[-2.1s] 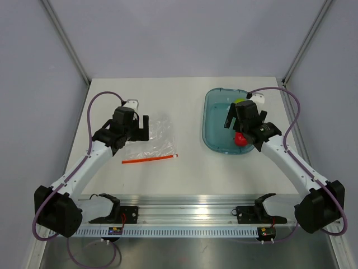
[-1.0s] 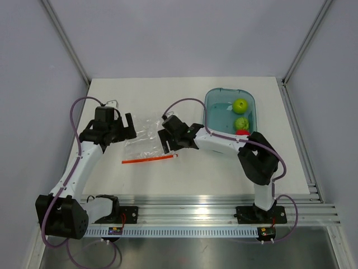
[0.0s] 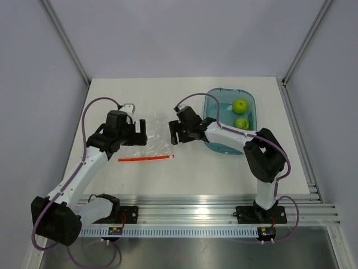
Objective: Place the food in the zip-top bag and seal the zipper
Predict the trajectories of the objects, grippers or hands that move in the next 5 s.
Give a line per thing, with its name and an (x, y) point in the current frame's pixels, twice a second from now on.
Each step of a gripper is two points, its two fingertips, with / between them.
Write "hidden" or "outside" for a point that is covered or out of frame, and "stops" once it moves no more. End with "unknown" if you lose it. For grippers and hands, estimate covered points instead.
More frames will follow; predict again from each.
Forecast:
clear zip-top bag with orange zipper: (147, 136) (146, 136) (147, 133) (157, 127) (164, 133) (167, 136) (169, 135) (169, 135) (169, 135) (167, 132) (160, 125)
robot's left gripper: (127, 137)/(146, 138) (124, 135)/(144, 135) (130, 137)/(148, 138) (139, 142)/(156, 148) (146, 145)/(159, 154) (159, 149)/(167, 159) (162, 149)/(169, 158) (162, 146)/(170, 156) (162, 145)/(168, 152) (163, 139)/(163, 139) (166, 130)/(166, 130)
robot's right gripper: (172, 142)/(184, 139) (164, 153)/(174, 151) (170, 150)/(170, 150) (177, 137)/(177, 137) (184, 143)/(184, 143) (187, 145)/(187, 145) (189, 144)/(189, 144) (189, 143)/(189, 143) (189, 144)/(189, 144) (186, 139)/(197, 134) (186, 124)/(203, 124)

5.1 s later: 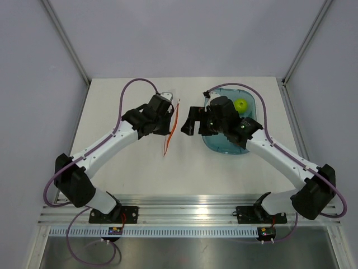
clear zip-top bag with orange zipper: (159, 124) (161, 124) (156, 119) (160, 122) (165, 129) (167, 129) (170, 127) (170, 126) (169, 125) (164, 124) (161, 125)
robot's left gripper: (168, 131)/(168, 131) (169, 134)/(169, 134) (157, 129)/(157, 129) (153, 127)/(153, 127) (170, 134)/(170, 134) (173, 129)/(173, 129) (164, 133)/(178, 132) (169, 133)/(180, 133) (168, 131)/(172, 131) (165, 130)/(165, 130) (168, 129)/(168, 129)
robot's right gripper: (182, 129)/(199, 129) (173, 127)/(186, 128) (176, 126)/(176, 126) (177, 119)/(177, 119) (181, 131)/(189, 132) (175, 130)/(184, 133) (179, 128)/(179, 128) (179, 128)/(179, 128) (180, 130)/(180, 130) (178, 125)/(178, 125) (180, 123)/(180, 124)

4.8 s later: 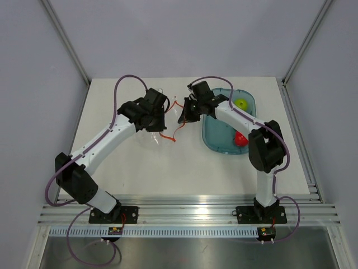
clear zip-top bag with orange zipper: (160, 124) (161, 126) (162, 127) (161, 126) (161, 126) (164, 127) (169, 129) (172, 129) stops
red tomato: (241, 139) (241, 139) (241, 139) (241, 139) (241, 139) (241, 139) (242, 138) (242, 138) (239, 138) (237, 135) (219, 122)
robot's left gripper: (162, 129)/(162, 129) (170, 131)/(170, 131) (171, 130)/(171, 130) (170, 130)/(170, 130) (171, 129)/(171, 129) (172, 127)/(172, 127) (181, 129)/(181, 129) (184, 130)/(184, 130) (186, 130)/(186, 130) stops
robot's right gripper: (179, 122)/(179, 122) (179, 128)/(187, 130) (180, 120)/(189, 122) (183, 130)/(183, 130) (183, 127)/(185, 127) (184, 121)/(198, 123) (227, 120)/(243, 125) (231, 133)/(249, 137) (231, 136)/(248, 138) (232, 133)/(246, 136) (216, 119)/(230, 122)

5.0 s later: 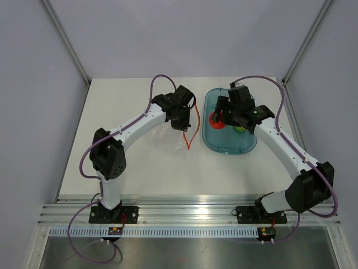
clear zip-top bag with orange zipper: (174, 129) (175, 129) (178, 129) (182, 129) stops
red tomato: (217, 120) (198, 120) (197, 123) (195, 127) (193, 129) (193, 129) (192, 129) (192, 129) (191, 129) (189, 129) (179, 126)
bumpy green fruit: (241, 125) (241, 125) (241, 125) (241, 125) (241, 125) (241, 125) (241, 124) (239, 124) (237, 118) (209, 123) (189, 131)
robot's left gripper: (186, 130)/(186, 130) (189, 130)/(189, 130) (193, 126)/(193, 126) stops
robot's right gripper: (213, 118)/(227, 121) (193, 117)/(206, 120) (194, 118)/(207, 120) (195, 119)/(211, 122) (219, 112)/(235, 116) (233, 127)/(250, 130) (232, 120)/(248, 122) (234, 122)/(245, 123) (233, 115)/(247, 119) (203, 122)/(216, 124) (204, 117)/(220, 119)

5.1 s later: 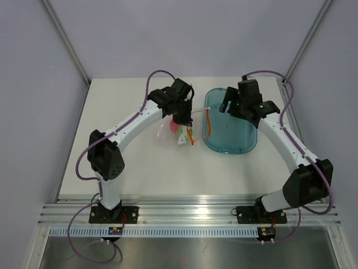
green apple: hidden (240, 106) (240, 107) (238, 108) (237, 117) (217, 121) (194, 131) (188, 131) (185, 128) (182, 131) (180, 133)
bumpy green fruit: (184, 132) (184, 132) (184, 132) (184, 132) (183, 133) (184, 132) (180, 134) (171, 139) (169, 138) (166, 137) (163, 136)
robot's left gripper: (191, 125)/(191, 125) (191, 125)/(191, 125) (191, 125)/(191, 125) (191, 125)/(191, 125) (191, 126)/(191, 126) (193, 126)/(193, 126) (189, 124)/(189, 124) (187, 121)/(187, 121) (182, 117)/(182, 117) (179, 110)/(180, 110) (156, 118)/(172, 117)
robot's right gripper: (220, 109)/(236, 113) (230, 106)/(247, 110) (233, 103)/(249, 106) (235, 106)/(245, 108) (234, 116)/(245, 120) (213, 122)/(225, 124) (191, 124)/(208, 125) (204, 113)/(219, 116) (198, 120)/(209, 120) (200, 120)/(200, 120) (189, 134)/(189, 134)

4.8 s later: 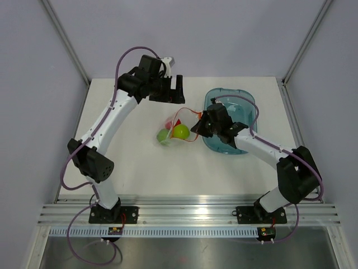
clear zip-top bag with orange zipper: (178, 127) (177, 129) (177, 129) (177, 128) (177, 129) (176, 132) (175, 131) (175, 132) (176, 134) stops
red tomato: (173, 123) (170, 123) (171, 126) (171, 128) (172, 130) (175, 140) (175, 142) (175, 144) (177, 148) stops
green apple: (181, 132) (178, 134) (178, 135) (178, 135) (178, 136) (176, 139) (174, 137) (173, 139) (174, 142) stops
bumpy green fruit: (164, 136) (162, 136) (162, 138) (162, 140) hidden (164, 152) (165, 153) (164, 155) stops
robot's left gripper: (167, 100)/(184, 101) (145, 143)/(160, 138) (148, 137)/(158, 140) (158, 137)/(168, 148) (172, 138)/(173, 139) (161, 128)/(161, 128) (164, 126)/(164, 126) (165, 127)/(165, 127) stops
robot's right gripper: (192, 129)/(192, 129) (191, 134)/(191, 134) (193, 134)/(193, 134) (192, 129)/(192, 129) (190, 129)/(191, 129) (199, 109)/(214, 109) (199, 127)/(210, 118) (205, 122)/(214, 112) (200, 116)/(205, 107) (198, 114)/(200, 104) (198, 111)/(198, 110)

